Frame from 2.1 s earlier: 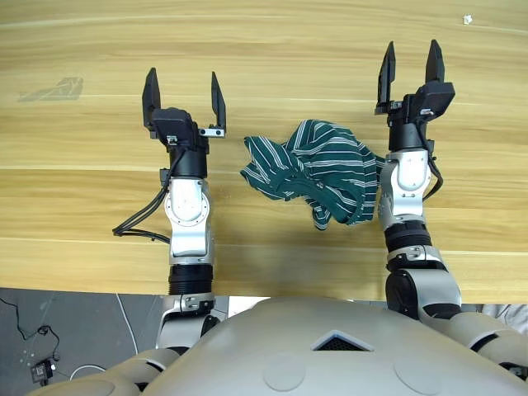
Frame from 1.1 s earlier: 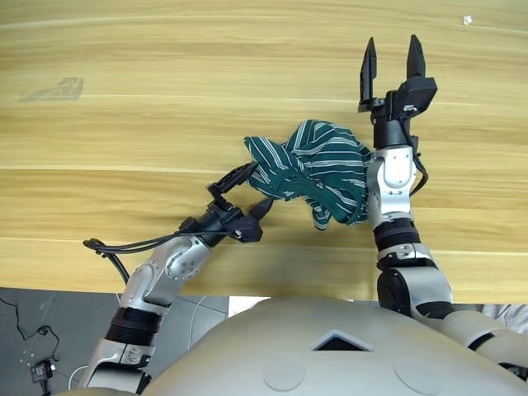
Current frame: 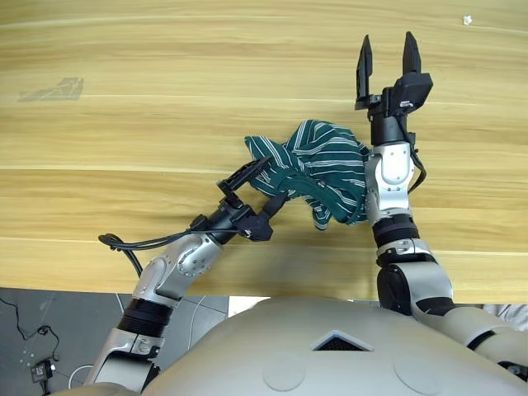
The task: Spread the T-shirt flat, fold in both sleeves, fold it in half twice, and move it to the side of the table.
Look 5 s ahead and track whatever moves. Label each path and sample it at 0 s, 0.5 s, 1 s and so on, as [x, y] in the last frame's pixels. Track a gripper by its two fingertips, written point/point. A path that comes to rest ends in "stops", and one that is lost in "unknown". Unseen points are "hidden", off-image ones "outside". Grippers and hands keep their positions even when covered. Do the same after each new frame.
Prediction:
left gripper: [271, 155]/[288, 192] [271, 166]/[282, 189] [271, 176]/[276, 186] [271, 174]/[274, 179] [271, 164]/[273, 168] [270, 158]/[273, 168] [270, 157]/[274, 172] [273, 163]/[276, 166] [278, 161]/[281, 164] [296, 153]/[298, 156] [313, 144]/[316, 148]
right gripper: [367, 34]/[408, 31] [366, 36]/[407, 32] [365, 37]/[406, 34] [363, 38]/[403, 34] [359, 39]/[400, 34] [357, 39]/[398, 34] [356, 39]/[397, 34] [355, 40]/[395, 34] [353, 55]/[393, 48] [343, 132]/[377, 118] [334, 208]/[361, 189]

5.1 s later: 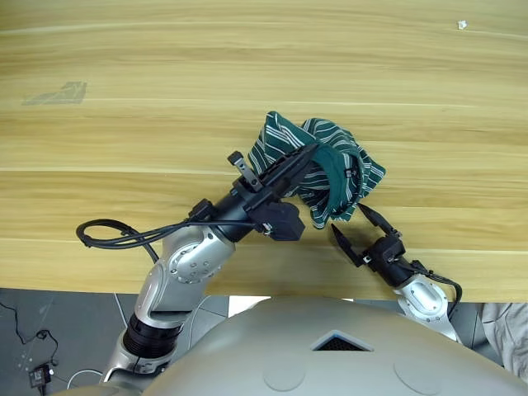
green striped T-shirt: [318, 164] [320, 166] [309, 163] [303, 98] [309, 112] [334, 200] hidden hidden [298, 97] [293, 172] [294, 175]
left gripper: [317, 143]/[319, 146] [318, 146]/[321, 149] [271, 128]/[274, 131] [263, 58]/[266, 63] outside [279, 210]/[277, 222] outside outside [237, 146]/[238, 152] [254, 254]/[252, 267] [233, 206]/[238, 245]
right gripper: [332, 224]/[358, 203] [336, 217]/[351, 207] [337, 181]/[343, 175] [370, 100]/[377, 92] outside [401, 183]/[399, 169] outside outside [361, 143]/[360, 136] [353, 245]/[350, 231] [369, 248]/[365, 220]

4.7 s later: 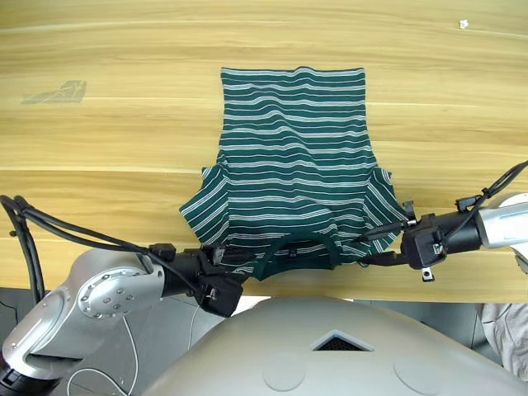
green striped T-shirt: [294, 175] [294, 175] [293, 176] [300, 179] [300, 179] [300, 179] [300, 179] [300, 179] [301, 179] [310, 177] [311, 177]
left gripper: [254, 254]/[250, 276] [219, 173]/[229, 224] [227, 172]/[237, 209] [219, 172]/[230, 207] [196, 144]/[214, 181] [150, 148]/[192, 158] [164, 208]/[191, 202] [179, 205]/[191, 204] [186, 204]/[190, 203] [244, 205]/[248, 205] [252, 209]/[259, 210]
right gripper: [357, 261]/[352, 240] [376, 240]/[373, 207] [376, 210]/[376, 180] [396, 226]/[394, 198] [390, 206]/[390, 174] [417, 27]/[467, 0] [446, 0]/[506, 0] [433, 0]/[490, 0] [421, 1]/[475, 0] [412, 7]/[464, 0] [406, 12]/[456, 0]

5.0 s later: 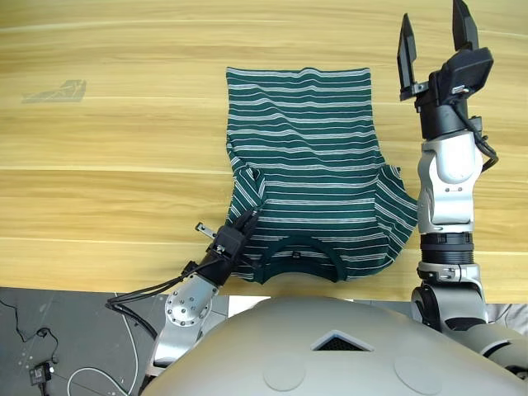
green striped T-shirt: [311, 177] [310, 177] [310, 177] [310, 177] [310, 177] [308, 176] [304, 175] [301, 175] stops
left gripper: [252, 209]/[259, 210] [245, 200]/[266, 215] [161, 176]/[182, 178] [113, 161]/[133, 157] [119, 162]/[139, 158] [124, 162]/[144, 158] [132, 160]/[151, 156] [140, 160]/[160, 156] [146, 154]/[170, 155] [150, 140]/[185, 152] [205, 208]/[210, 231]
right gripper: [406, 12]/[456, 0] [405, 33]/[452, 17] [411, 143]/[435, 129] [416, 206]/[424, 196] [420, 200]/[423, 195] [410, 195]/[412, 191] [380, 194]/[382, 190] [340, 202]/[342, 198] [334, 198]/[337, 189] [364, 171]/[372, 148] [391, 217]/[394, 200]

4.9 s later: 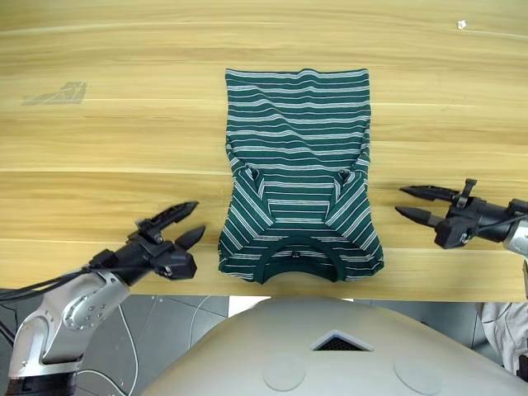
green striped T-shirt: [299, 175] [299, 175] [300, 175] [301, 191] [301, 208] [298, 169] [292, 149] [291, 142] [292, 138] [303, 143] [312, 176]
left gripper: [199, 202]/[205, 225] [232, 230]/[226, 255] [235, 242]/[231, 252] [217, 261]/[214, 271] [199, 280]/[198, 289] [199, 168]/[198, 174] [210, 107]/[211, 112] [200, 84]/[213, 96] [185, 66]/[213, 85] [182, 69]/[217, 93] [195, 98]/[229, 120]
right gripper: [394, 207]/[399, 189] [380, 259]/[374, 244] [373, 252]/[367, 245] [398, 255]/[394, 244] [423, 258]/[420, 243] [401, 159]/[402, 146] [373, 122]/[375, 111] [357, 116]/[359, 98] [343, 113]/[347, 86] [350, 129]/[355, 97] [356, 197]/[354, 169]

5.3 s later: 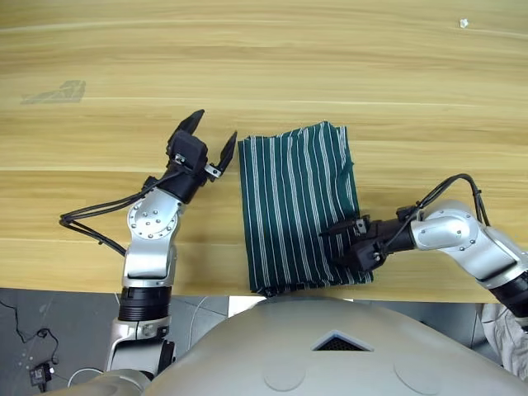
green striped T-shirt: [301, 209] [285, 188] [281, 174] [281, 174] [282, 175] [282, 175] [281, 176] [282, 190] [284, 202] [282, 185] [279, 172]
left gripper: [204, 109]/[237, 130] [214, 115]/[246, 136] [196, 111]/[230, 135] [197, 161]/[214, 186] [213, 206]/[216, 226] [225, 223]/[224, 235] [232, 235]/[229, 242] [230, 252]/[228, 259] [221, 246]/[220, 252] [212, 188]/[211, 193] [214, 147]/[216, 153]
right gripper: [332, 261]/[319, 234] [307, 238]/[296, 212] [302, 193]/[305, 158] [341, 193]/[342, 165] [359, 217]/[355, 200] [346, 232]/[344, 221] [338, 240]/[336, 232] [349, 242]/[346, 236] [365, 227]/[364, 221] [359, 178]/[358, 171] [342, 136]/[342, 128]

